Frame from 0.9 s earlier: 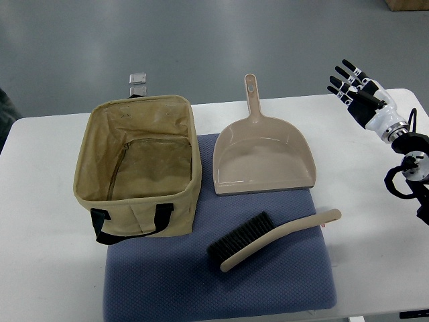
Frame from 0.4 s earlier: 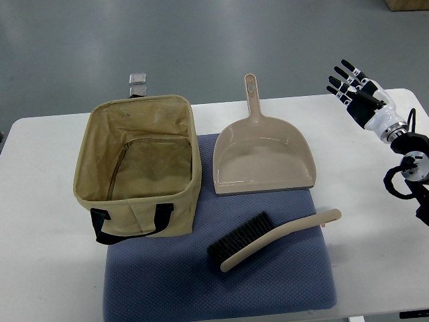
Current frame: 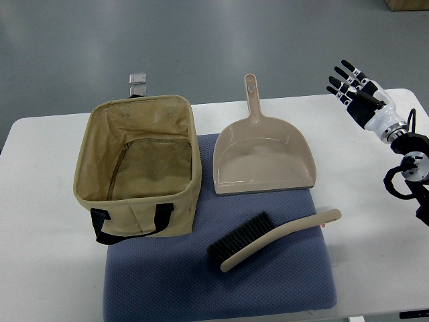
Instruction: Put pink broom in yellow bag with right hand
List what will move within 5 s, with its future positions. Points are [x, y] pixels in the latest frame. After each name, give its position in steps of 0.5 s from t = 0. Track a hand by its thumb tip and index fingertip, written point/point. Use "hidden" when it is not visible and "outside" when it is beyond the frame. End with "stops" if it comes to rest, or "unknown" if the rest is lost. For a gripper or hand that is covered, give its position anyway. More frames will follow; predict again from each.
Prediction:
white and black robot hand: [349, 94]/[327, 88] [347, 93]/[326, 87] [344, 93]/[323, 87] [337, 97]/[313, 89] [307, 122]/[292, 103] [295, 171]/[272, 133] [310, 212]/[271, 169] [315, 230]/[280, 202] [307, 227]/[285, 217] [309, 233]/[288, 221] [305, 228]/[291, 219]

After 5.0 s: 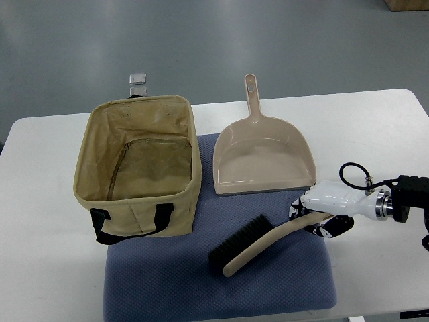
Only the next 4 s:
pink hand broom with black bristles: [269, 242] [280, 199] [239, 162] [198, 124] [164, 106] [159, 139] [156, 147] stops
white and black robot hand: [305, 228]/[291, 219] [316, 175]/[303, 168] [276, 133]/[261, 127] [235, 92]/[219, 85] [197, 68]/[178, 59] [204, 82]/[171, 45] [262, 55]/[255, 15] [319, 49]/[328, 38] [339, 80]/[328, 74]

